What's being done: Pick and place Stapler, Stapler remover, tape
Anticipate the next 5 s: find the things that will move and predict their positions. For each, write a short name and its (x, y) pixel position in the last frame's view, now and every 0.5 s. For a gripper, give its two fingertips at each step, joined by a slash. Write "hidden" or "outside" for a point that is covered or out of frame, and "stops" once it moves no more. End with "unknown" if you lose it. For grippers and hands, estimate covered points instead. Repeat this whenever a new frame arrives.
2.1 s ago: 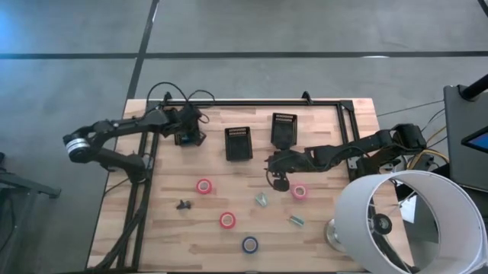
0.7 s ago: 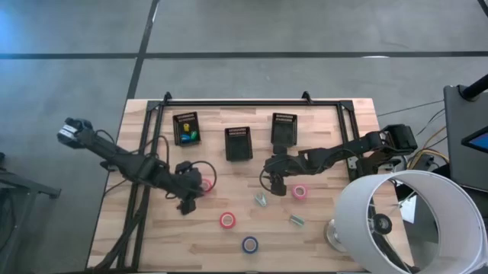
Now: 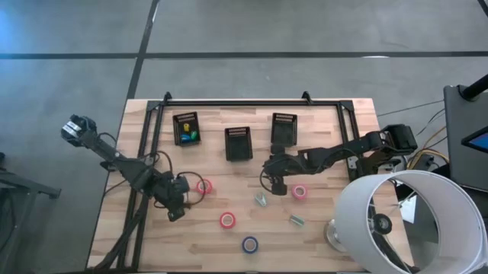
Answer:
black staple remover: hidden (184, 228) (181, 238) hidden hidden hidden hidden hidden hidden hidden hidden
robot's left gripper: (181, 198)/(183, 206) (180, 202)/(182, 210) (186, 207)/(188, 215) (177, 247)/(177, 256) (178, 244)/(177, 253) (182, 237)/(182, 246) (191, 228)/(192, 237) (193, 219)/(193, 229) (190, 222)/(190, 231) (184, 228)/(183, 237) (184, 231)/(183, 241)

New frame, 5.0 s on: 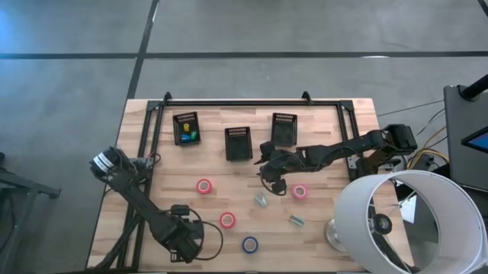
robot's left gripper: (184, 231)/(183, 241) (183, 231)/(182, 240) (184, 233)/(183, 238) (206, 209)/(205, 213) (224, 157)/(224, 160) (233, 141)/(234, 144) (236, 139)/(236, 143) (237, 135)/(239, 143) (242, 135)/(244, 143) stops
robot's right gripper: (257, 174)/(255, 165) (257, 174)/(255, 165) (257, 174)/(254, 165) (255, 173)/(253, 164) (259, 172)/(257, 162) (272, 172)/(272, 162) (274, 183)/(275, 174) (272, 190)/(274, 182) (271, 194)/(274, 186) (263, 198)/(267, 191) (261, 198)/(266, 192)

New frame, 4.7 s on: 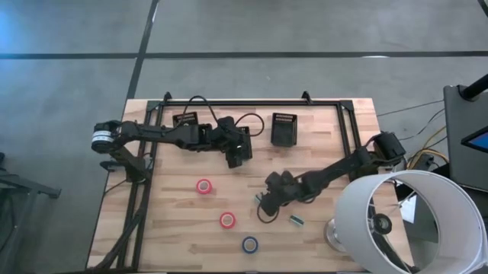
mint staple remover: (262, 199) (258, 200) hidden hidden hidden hidden hidden hidden (239, 147) stops
robot's left gripper: (243, 138)/(245, 145) (243, 138)/(244, 146) (243, 138)/(244, 146) (243, 138)/(244, 146) (243, 138)/(244, 146) (231, 131)/(234, 138) (219, 133)/(222, 139) (216, 135)/(219, 142) (216, 135)/(219, 142) (218, 131)/(222, 138) (217, 124)/(222, 130)
robot's right gripper: (262, 197)/(267, 190) (259, 198)/(264, 192) (264, 195)/(265, 193) (270, 193)/(270, 192) (259, 171)/(260, 170) (246, 147)/(247, 146) (240, 147)/(241, 144) (237, 148)/(239, 142) (254, 165)/(257, 158) (279, 206)/(282, 198) (297, 223)/(300, 215)

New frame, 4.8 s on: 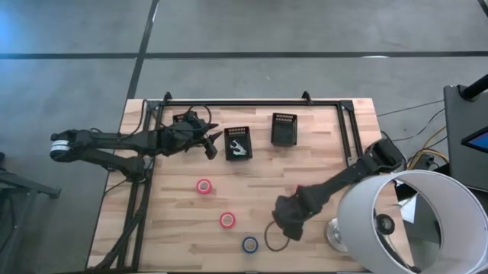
robot's right gripper: (294, 222)/(297, 213) (296, 226)/(299, 218) (295, 225)/(298, 217) (295, 225)/(297, 217) (295, 222)/(297, 213) (298, 219)/(300, 212) (290, 214)/(291, 210) (263, 182)/(263, 178) (238, 149)/(239, 145) (237, 150)/(239, 143) (253, 155)/(255, 146)

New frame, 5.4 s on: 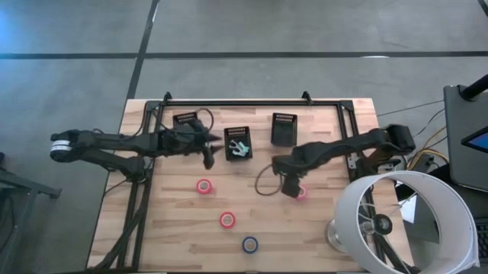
pink tape roll: (300, 192) hidden (300, 192) hidden hidden hidden hidden (283, 121) stops
robot's left gripper: (221, 137)/(224, 144) (238, 157)/(238, 164) stops
robot's right gripper: (288, 180)/(290, 172) (306, 189)/(309, 182) (301, 190)/(305, 182) (298, 192)/(301, 185) (296, 188)/(296, 185) (287, 180)/(287, 178) (277, 132)/(278, 130) (286, 119)/(287, 118) (283, 119)/(285, 116) (286, 121)/(289, 117) (278, 135)/(281, 130)

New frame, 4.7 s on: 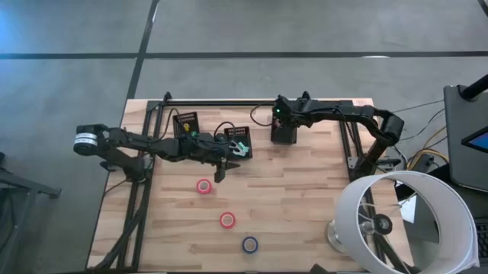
red tape roll: (204, 186) (204, 186) (204, 186) (204, 186) (212, 181) (229, 162) (233, 157) (236, 151) (237, 150) (238, 149) (253, 140)
robot's left gripper: (239, 158)/(239, 165) (237, 161)/(237, 168) (209, 178)/(209, 185) (201, 178)/(203, 182) (208, 177)/(208, 178) (226, 151)/(227, 153) (231, 146)/(232, 148) (232, 144)/(233, 146) (233, 143)/(234, 144) (233, 144)/(235, 147) (233, 146)/(236, 150)
robot's right gripper: (285, 123)/(288, 119) (270, 153)/(273, 147) (265, 172)/(266, 165) (260, 171)/(262, 165) (257, 171)/(259, 164) (245, 168)/(247, 162) (241, 158)/(244, 152) (239, 153)/(243, 146) (239, 151)/(244, 144) (241, 150)/(244, 145) (250, 152)/(253, 147)

